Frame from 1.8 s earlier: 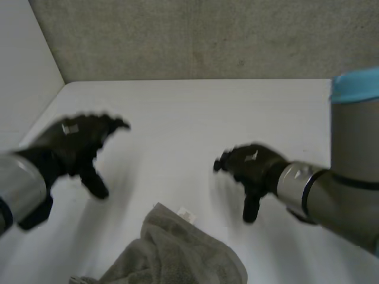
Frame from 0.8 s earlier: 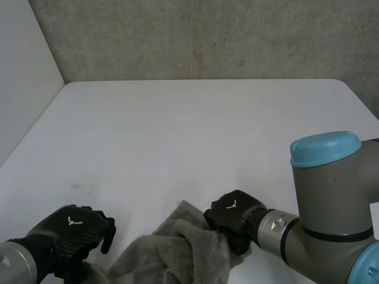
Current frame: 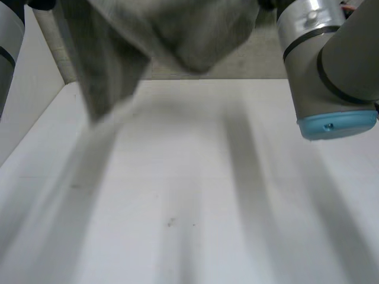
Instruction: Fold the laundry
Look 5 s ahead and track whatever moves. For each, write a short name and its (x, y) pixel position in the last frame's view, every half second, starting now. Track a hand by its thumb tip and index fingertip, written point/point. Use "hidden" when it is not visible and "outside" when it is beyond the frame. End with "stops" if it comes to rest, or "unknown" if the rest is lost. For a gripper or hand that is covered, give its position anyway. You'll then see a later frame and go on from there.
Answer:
gray towel: (151, 34) (186, 94) (185, 138) (174, 133) (164, 129) (182, 146) (210, 111) (198, 80) (194, 140) (193, 136) (197, 118)
left hand: (50, 3)/(59, 0) (92, 108)/(98, 100) (79, 97)/(86, 92) (75, 49)/(83, 46) (82, 37)/(92, 34) (100, 94)/(108, 92) (105, 102)/(111, 100) (88, 55)/(95, 53) (99, 103)/(104, 100) (98, 96)/(104, 93) (95, 76)/(102, 73)
right hand: (264, 3)/(256, 0) (271, 81)/(262, 68) (286, 114)/(279, 102) (270, 148)/(260, 117) (246, 163)/(236, 127) (252, 159)/(239, 142) (266, 118)/(247, 108) (258, 80)/(243, 72) (244, 167)/(240, 139) (257, 160)/(260, 138) (293, 96)/(291, 82)

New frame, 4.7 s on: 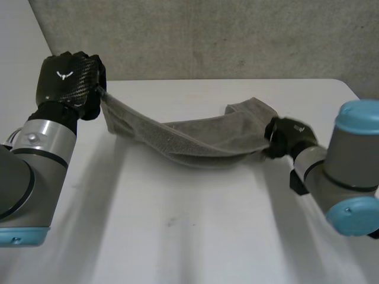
gray towel: (192, 134) (200, 108) (197, 164) (199, 164) (200, 167) (200, 168) (200, 168) (199, 168) (199, 166) (215, 176) (176, 129)
left hand: (98, 94)/(104, 91) (92, 64)/(100, 61) (102, 99)/(108, 95) (83, 102)/(88, 99) (77, 108)/(81, 105) (77, 111)/(82, 108) (78, 113)/(83, 110) (79, 114)/(84, 111) (70, 118)/(76, 113) (72, 155)/(81, 148) (65, 65)/(72, 58)
right hand: (265, 152)/(267, 139) (311, 58)/(306, 44) (281, 169)/(266, 133) (290, 203)/(278, 173) (292, 220)/(282, 193) (291, 217)/(282, 191) (294, 205)/(286, 184) (298, 186)/(292, 173) (343, 159)/(336, 148) (360, 161)/(349, 151) (342, 59)/(334, 51)

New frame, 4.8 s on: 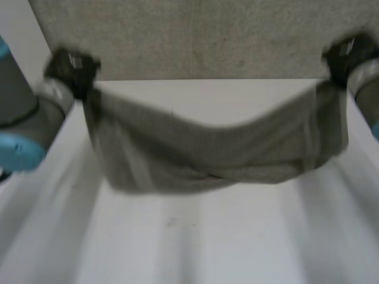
gray towel: (213, 145) (119, 105) (113, 109) (98, 130) (101, 157) (159, 101) (200, 164) (216, 189) (216, 189) (216, 189) (211, 155)
left hand: (86, 92)/(94, 86) (34, 25)/(40, 17) (28, 30)/(40, 31) (18, 3)/(33, 0) (27, 15)/(44, 10) (32, 27)/(47, 29) (73, 105)/(82, 106) (86, 130)/(93, 130) (81, 130)/(88, 130) (81, 130)/(89, 130) (56, 95)/(65, 91)
right hand: (336, 84)/(329, 75) (349, 21)/(343, 15) (259, 127)/(248, 85) (156, 159)/(134, 118) (133, 200)/(116, 170) (220, 96)/(212, 74) (246, 186)/(231, 156) (291, 185)/(280, 144) (293, 241)/(280, 214) (285, 238)/(276, 217) (318, 169)/(310, 150)

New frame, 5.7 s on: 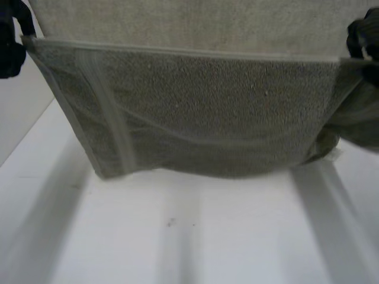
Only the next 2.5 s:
gray towel: (204, 108) (226, 124) (248, 140) (269, 122) (262, 127) (258, 136)
left hand: (22, 47)/(31, 37) (85, 84)/(91, 49) (147, 121)/(152, 60) (206, 157)/(211, 114) (213, 163)/(219, 135) (203, 137)/(208, 124)
right hand: (365, 72)/(356, 57) (330, 71)/(321, 58) (294, 70)/(286, 59) (320, 11)/(311, 2) (315, 15)/(303, 9) (306, 34)/(291, 22)

